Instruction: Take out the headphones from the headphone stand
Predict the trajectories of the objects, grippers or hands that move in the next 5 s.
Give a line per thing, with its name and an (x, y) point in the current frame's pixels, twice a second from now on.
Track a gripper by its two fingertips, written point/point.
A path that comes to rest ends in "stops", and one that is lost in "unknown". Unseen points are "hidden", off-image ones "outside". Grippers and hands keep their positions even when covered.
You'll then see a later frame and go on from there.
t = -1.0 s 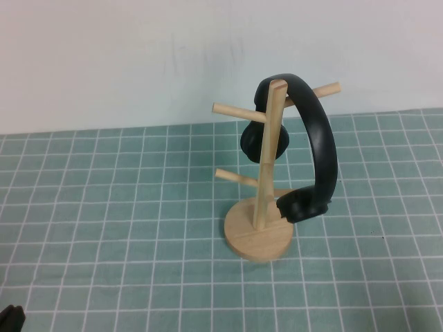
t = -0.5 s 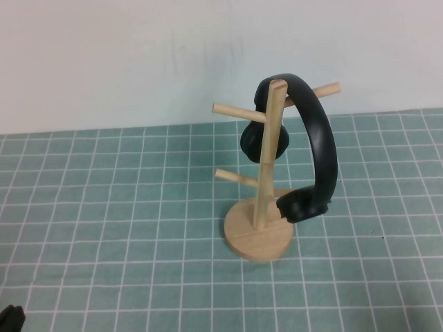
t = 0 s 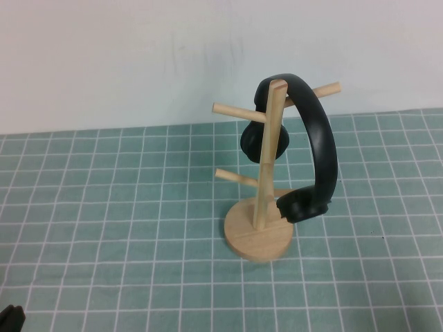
black headphones: (295, 147) (295, 147) (295, 147) (295, 147) (295, 147) (295, 147) (295, 147) (295, 147) (295, 147) (295, 147) (325, 122)
robot's right gripper: outside outside outside outside outside (435, 191)/(435, 191) (363, 149)/(363, 149) (355, 136)/(370, 132) (343, 138)/(355, 137) (303, 133)/(314, 128) (300, 126)/(301, 125)

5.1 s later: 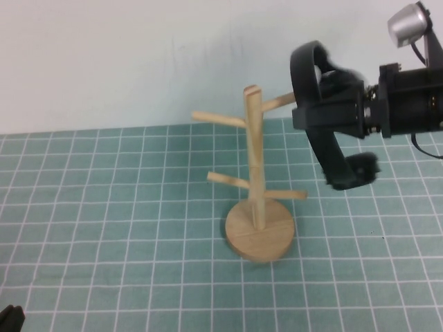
black headphones: (332, 116) (334, 89) hidden (396, 230) (392, 239) (388, 248) stops
robot's right gripper: (298, 116)/(300, 116) (307, 78)/(308, 78) (430, 61)/(435, 60) (367, 180)/(370, 183) (350, 189)/(354, 197) (334, 162)/(349, 169) outside outside outside outside outside

